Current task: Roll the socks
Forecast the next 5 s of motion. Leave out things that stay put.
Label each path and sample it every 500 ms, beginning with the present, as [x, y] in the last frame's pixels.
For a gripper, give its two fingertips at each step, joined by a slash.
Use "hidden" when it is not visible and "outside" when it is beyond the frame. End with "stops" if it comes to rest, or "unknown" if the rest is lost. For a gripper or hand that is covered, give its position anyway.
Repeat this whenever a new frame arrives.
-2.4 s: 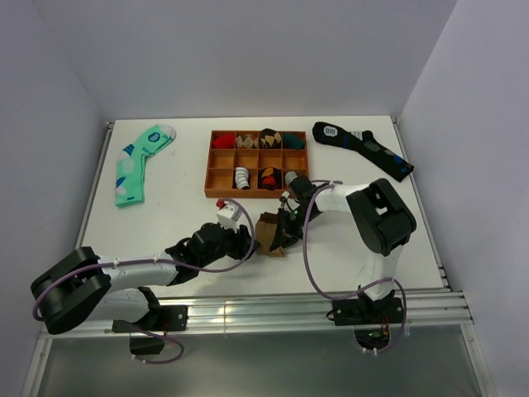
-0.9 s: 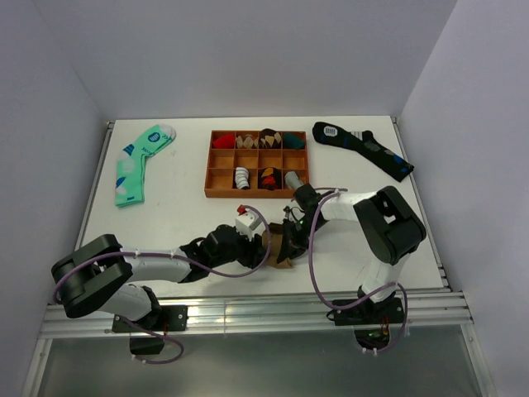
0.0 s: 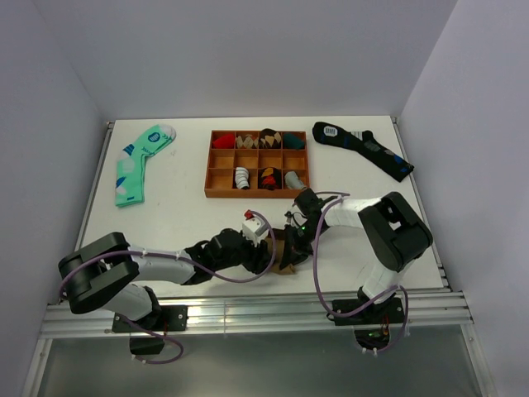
brown sock: [280, 251] [280, 251] [280, 252] [279, 253] [278, 255] [273, 254] [271, 255] [267, 255] [263, 255] stops
robot's left gripper: [267, 252]/[275, 260] [270, 257]/[277, 263] [270, 263]/[274, 267] [274, 266]/[274, 266] [272, 269]/[272, 269] [265, 267]/[265, 267] [261, 268]/[261, 268] [255, 269]/[255, 269] [253, 269]/[253, 269] stops
robot's right gripper: [281, 268]/[282, 268] [281, 268]/[282, 268] [281, 268]/[282, 268] [283, 269]/[284, 269] [282, 248]/[287, 249] [275, 248]/[281, 247] [272, 256]/[278, 253] [263, 270]/[268, 265] [260, 275]/[264, 269] [258, 283]/[263, 277] [259, 277]/[264, 271]

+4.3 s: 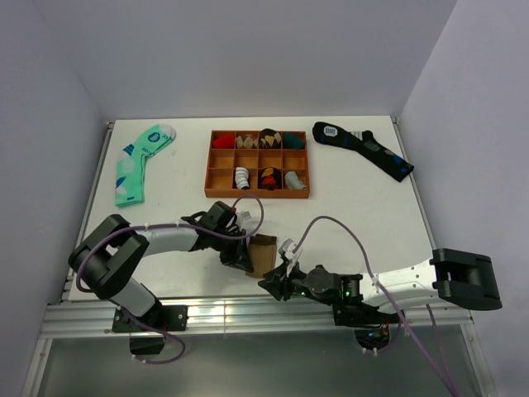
brown sock: [261, 256] [260, 256] [259, 256] [257, 256] [253, 256] [248, 255] [247, 255] [243, 258] [240, 264] stops
robot's left gripper: [252, 269]/[252, 269] [250, 270]/[250, 270] [250, 271]/[250, 271] [248, 270]/[248, 270] [241, 268]/[241, 268] [239, 268]/[239, 268] [237, 268]/[237, 268] [238, 271]/[239, 270] [231, 258]/[236, 256] [227, 252]/[232, 250] [225, 253]/[231, 252]
robot's right gripper: [258, 282]/[262, 275] [258, 281]/[264, 274] [258, 273]/[264, 267] [254, 274]/[260, 266] [248, 277]/[255, 268] [243, 276]/[251, 268] [242, 273]/[248, 267] [244, 275]/[248, 271] [239, 282]/[241, 279] [238, 283]/[240, 281] [239, 279]/[241, 278]

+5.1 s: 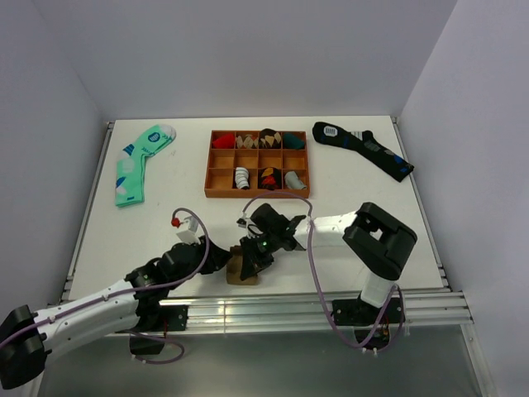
brown sock: [242, 265] [254, 265] [260, 265] stops
robot's left gripper: [225, 254]/[231, 253] [229, 256]/[236, 257] [236, 259]/[248, 264] [251, 260]/[264, 269] [251, 263]/[263, 271] [247, 265]/[260, 274] [253, 265]/[264, 276] [254, 265]/[265, 276] [254, 268]/[266, 278] [255, 269]/[265, 279] [260, 272]/[262, 274]
robot's right gripper: [242, 277]/[244, 277] [255, 275]/[257, 275] [261, 274]/[263, 274] [265, 274]/[266, 274] stops

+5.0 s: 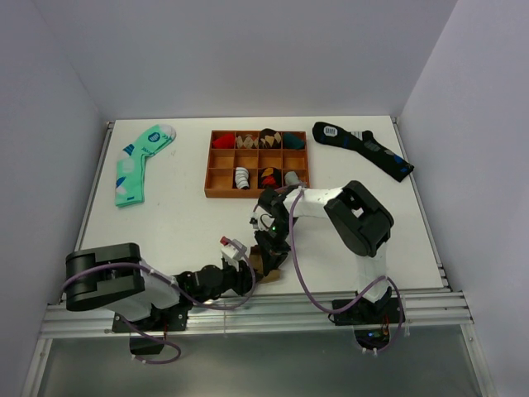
robot's left gripper: [259, 271]/[263, 274] [264, 274]/[264, 274] [270, 274]/[270, 274] [267, 273]/[267, 273] [264, 274]/[264, 274] [265, 275]/[265, 275] [262, 277]/[262, 277] [259, 278]/[259, 278] [257, 277]/[257, 277] [255, 277]/[255, 277] [252, 269]/[255, 267]
robot's right gripper: [266, 274]/[268, 274] [268, 274]/[270, 274] [264, 258]/[269, 257] [269, 246]/[275, 245] [277, 251]/[283, 249] [267, 268]/[274, 264] [264, 272]/[271, 267] [263, 278]/[270, 273] [263, 284]/[270, 279] [263, 283]/[264, 282] [263, 284]/[264, 284]

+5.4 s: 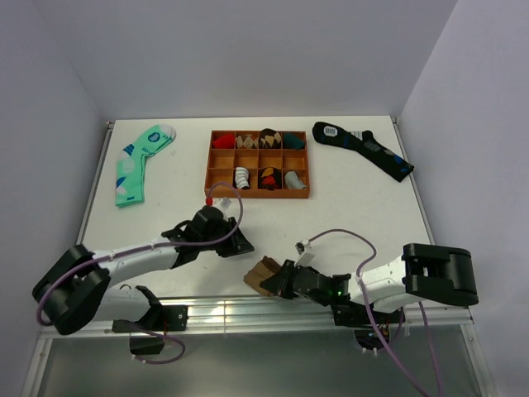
brown sock: [264, 276] [261, 278] [259, 279] [259, 280] [259, 280] [258, 280] [255, 274] [252, 266] [254, 264] [262, 270] [264, 271]
robot's left gripper: [248, 249]/[253, 248] [252, 253]/[261, 252] [245, 259]/[256, 260] [243, 263]/[255, 265] [253, 265]/[263, 267] [262, 267]/[262, 267] [246, 255]/[246, 255] [243, 250]/[243, 250] [236, 251]/[239, 250] [231, 252]/[243, 250] [246, 263]/[256, 270]
robot's right gripper: [263, 285]/[264, 285] [260, 287]/[261, 287] [258, 288]/[260, 288] [259, 288]/[260, 288] [259, 288]/[260, 288] [259, 288]/[260, 288] [258, 273]/[260, 273] [255, 268]/[256, 268] [257, 268]/[258, 268] [267, 275]/[269, 275] [270, 276]/[271, 276]

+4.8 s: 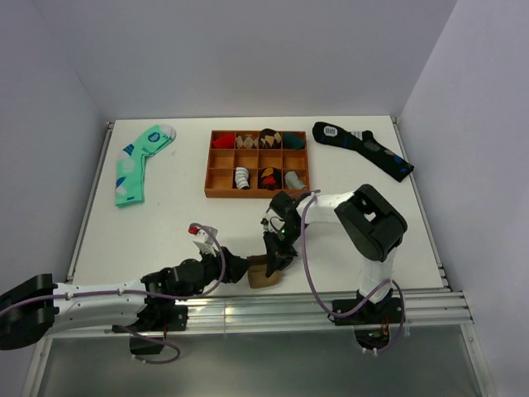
brown sock: [264, 271] [264, 271] [265, 271] [266, 272] [268, 272] [270, 273] [271, 273] [275, 274] [276, 274] [277, 274] [282, 273]
robot's left gripper: [240, 257]/[252, 260] [250, 267]/[261, 276] [259, 270]/[270, 280] [260, 272]/[271, 282] [262, 273]/[272, 283] [263, 273]/[272, 280] [266, 274]/[276, 280] [269, 276]/[279, 282] [270, 277]/[280, 284] [271, 278]/[282, 285] [276, 278]/[286, 285]
robot's right gripper: [269, 276]/[271, 276] [270, 276]/[271, 276] [270, 276]/[272, 276] [271, 276]/[273, 276] [273, 276]/[274, 276] [274, 277]/[275, 277] [276, 277]/[277, 277] [278, 277]/[280, 277] [280, 277]/[282, 277] [281, 275]/[282, 275] [285, 274]/[286, 274]

